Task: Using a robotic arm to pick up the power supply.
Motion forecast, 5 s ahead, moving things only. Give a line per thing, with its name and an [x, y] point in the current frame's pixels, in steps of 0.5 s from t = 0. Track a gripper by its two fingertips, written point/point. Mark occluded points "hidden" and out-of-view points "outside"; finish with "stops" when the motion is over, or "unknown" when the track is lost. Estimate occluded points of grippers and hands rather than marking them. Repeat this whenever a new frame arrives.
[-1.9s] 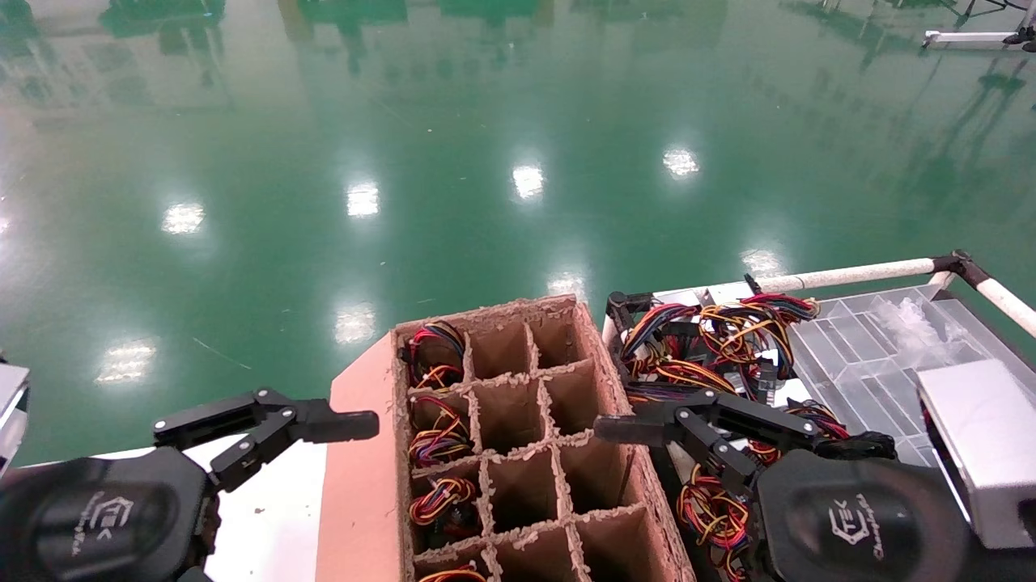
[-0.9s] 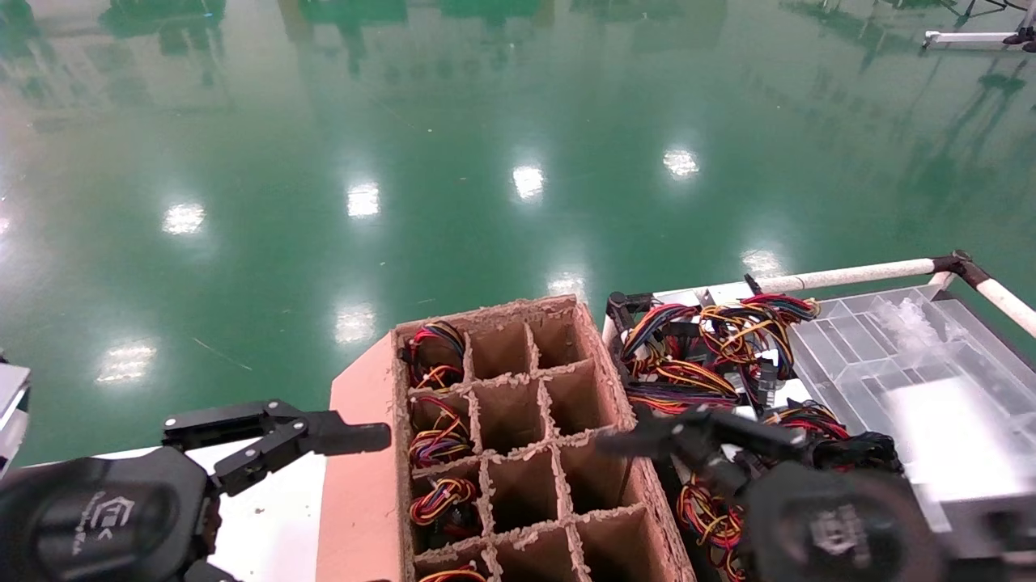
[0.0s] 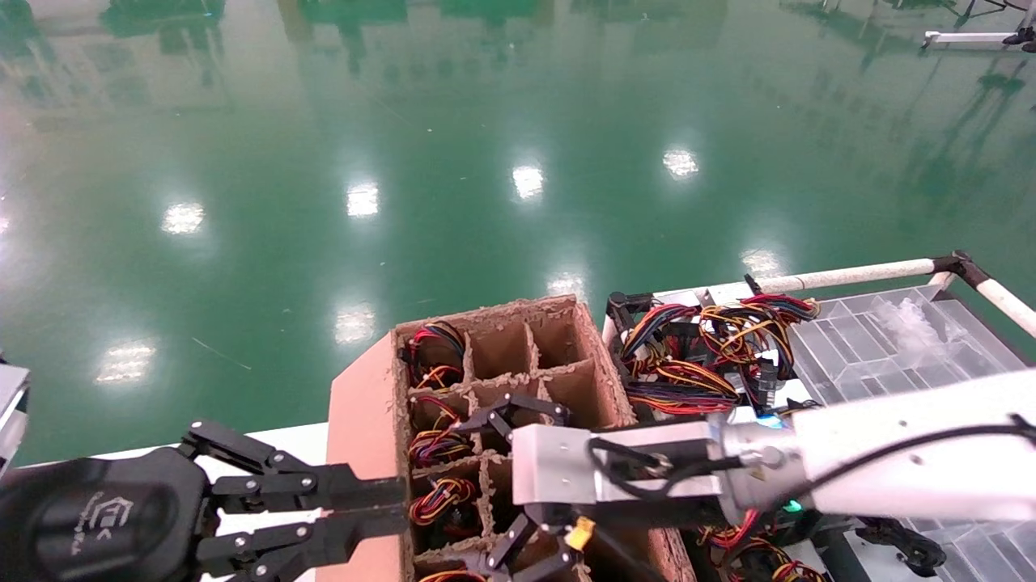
grey power supply with coloured cables: [448, 511] [448, 511] [448, 511] [454, 487] [471, 415] [489, 342] [552, 262] [708, 167] [799, 168] [837, 250] [838, 297]
robot's left gripper: [400, 524]/[401, 482] [402, 507]/[402, 497] [402, 507]/[402, 497] [401, 524]/[401, 482] [389, 566]/[392, 450] outside/[377, 427] outside/[373, 422] stops
robot's right gripper: [465, 554]/[469, 453] [463, 529]/[456, 445] [450, 522]/[443, 460] [452, 510]/[449, 480] [455, 491]/[455, 480] [483, 344]/[484, 335] [570, 131]/[573, 122] [738, 21]/[743, 12] [881, 33]/[886, 24] [901, 137]/[905, 129] [886, 197]/[888, 190]

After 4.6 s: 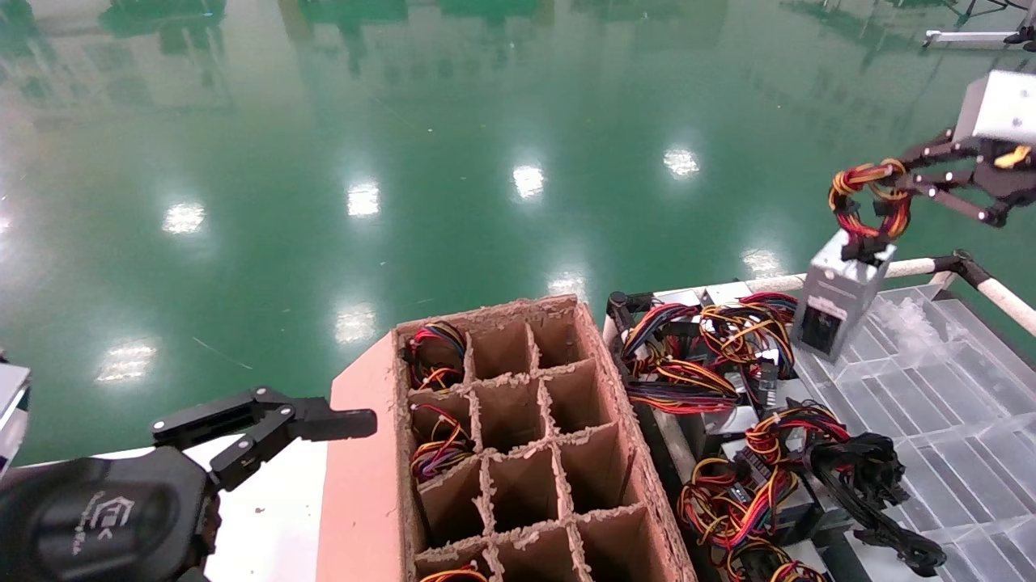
grey power supply with coloured cables: [847, 272] [835, 307] [832, 338] [859, 360] [875, 369] [863, 361] [843, 358] [836, 371] [822, 373] [805, 352] [795, 333]
robot's right gripper: [897, 161]/[900, 153] [878, 210]/[880, 203] [850, 259]/[851, 253] [902, 288]/[903, 282] [940, 295]/[941, 289] [925, 279]/[924, 272] [878, 282]/[877, 275] [863, 304]/[862, 297] [848, 318]/[848, 312] [803, 278]/[805, 272] [806, 267]/[809, 262]

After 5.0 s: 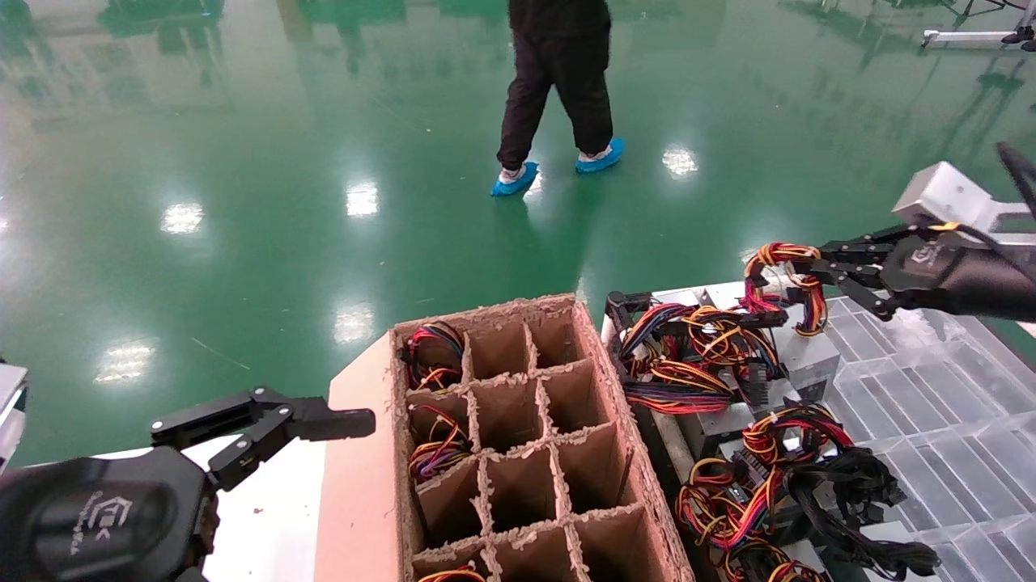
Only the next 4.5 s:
grey power supply with coloured cables: [795, 333] [810, 342] [807, 330] [804, 324] [800, 317] [788, 302] [782, 298] [781, 308] [778, 311] [776, 316]
robot's right gripper: [806, 267]/[809, 262] [839, 279]/[844, 275] [841, 265]/[846, 262] [831, 245]/[836, 242] [853, 257]/[858, 255] [833, 230]/[838, 227] [822, 230]/[827, 228] [829, 242]/[835, 239] [831, 221]/[851, 213] [829, 241]/[871, 222]

